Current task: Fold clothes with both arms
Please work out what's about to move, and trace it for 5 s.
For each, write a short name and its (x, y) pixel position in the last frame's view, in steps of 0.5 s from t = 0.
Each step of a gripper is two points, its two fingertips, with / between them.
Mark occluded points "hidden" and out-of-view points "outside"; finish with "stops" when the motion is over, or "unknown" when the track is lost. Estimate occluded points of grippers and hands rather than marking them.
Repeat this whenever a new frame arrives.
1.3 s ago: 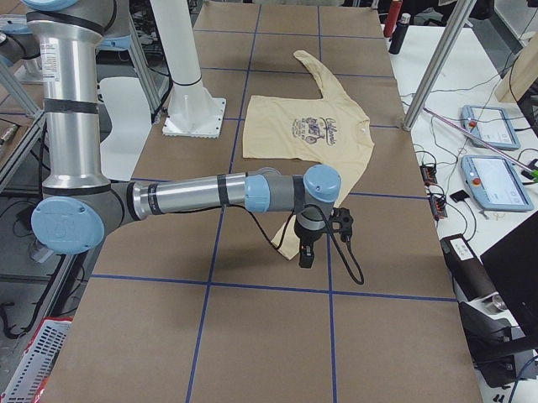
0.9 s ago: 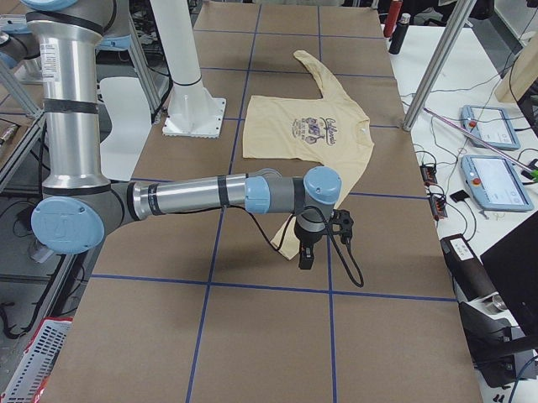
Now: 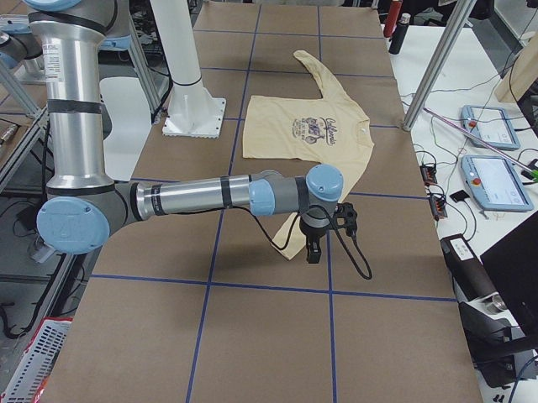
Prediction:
robot's right gripper: (307, 232)/(310, 259) (319, 236)/(319, 262) (316, 232)/(313, 257) (299, 244)/(296, 267) (292, 246)/(290, 268) (292, 247)/(289, 268) (293, 250)/(291, 263) stops

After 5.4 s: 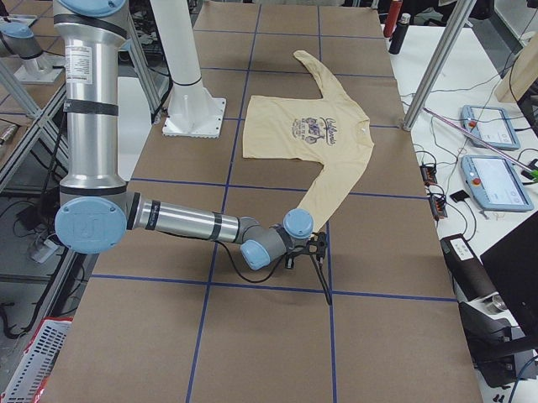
pale yellow long-sleeved shirt: (314, 139) (315, 137) (315, 135) (314, 131) (313, 128) stops
robot's left gripper: outside outside outside outside outside outside outside outside (313, 9)/(309, 14) (311, 30)/(308, 35) (310, 38)/(308, 43)
robot's right gripper: (289, 256)/(289, 256) (303, 224)/(303, 224) (323, 174)/(323, 174) (336, 133)/(336, 133) (344, 99)/(344, 99) (338, 79)/(338, 79) (330, 73)/(330, 73) (332, 68)/(331, 75) (339, 66)/(335, 82) (345, 111)/(341, 127) (346, 149)/(345, 166)

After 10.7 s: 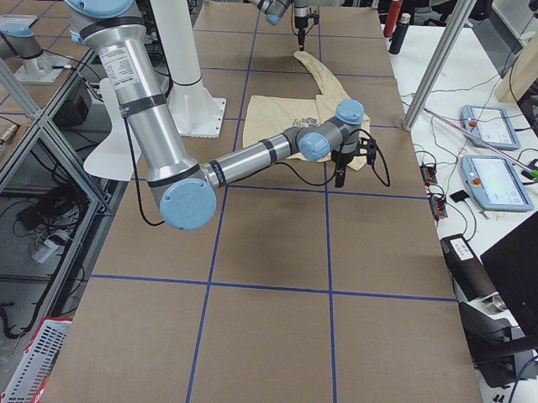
robot's left gripper: (302, 51)/(302, 52) (302, 51)/(301, 53) (302, 51)/(301, 53) (301, 52)/(301, 54) (301, 53)/(301, 54) (302, 51)/(302, 51) (312, 50)/(312, 50) (325, 60)/(325, 60) (332, 67)/(332, 67) (334, 87)/(334, 87) (334, 104)/(334, 104)

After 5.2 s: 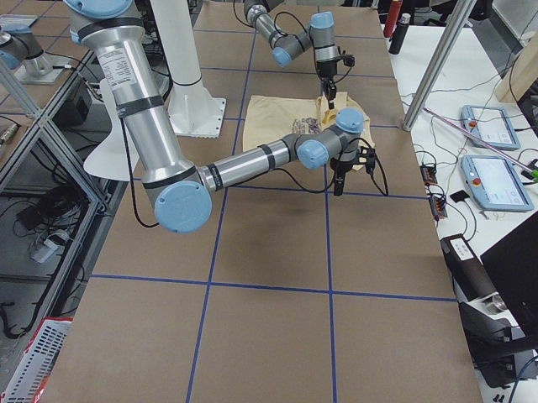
robot's left gripper: (332, 110)/(332, 110) (329, 117)/(329, 118) (323, 109)/(327, 112) (314, 89)/(317, 91) (315, 82)/(318, 85) (316, 77)/(318, 80) stops
robot's right gripper: (338, 175)/(337, 194) (338, 174)/(337, 194) (337, 165)/(334, 184) (313, 144)/(304, 160) (272, 140)/(261, 154) (254, 144)/(241, 157) (251, 148)/(238, 160) (251, 148)/(239, 159) (250, 150)/(240, 160) (249, 153)/(243, 159) (247, 153)/(247, 153)

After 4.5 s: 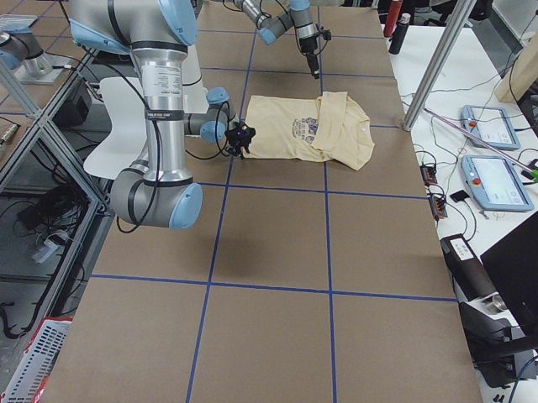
robot's left gripper: (315, 77)/(317, 80) (314, 77)/(317, 80) (303, 73)/(307, 75) (276, 80)/(281, 84) (260, 84)/(265, 88) (254, 90)/(259, 94) (254, 94)/(258, 98) stops
robot's right gripper: (249, 153)/(243, 159) (247, 153)/(247, 153) (246, 150)/(246, 150) (246, 147)/(246, 148) stops

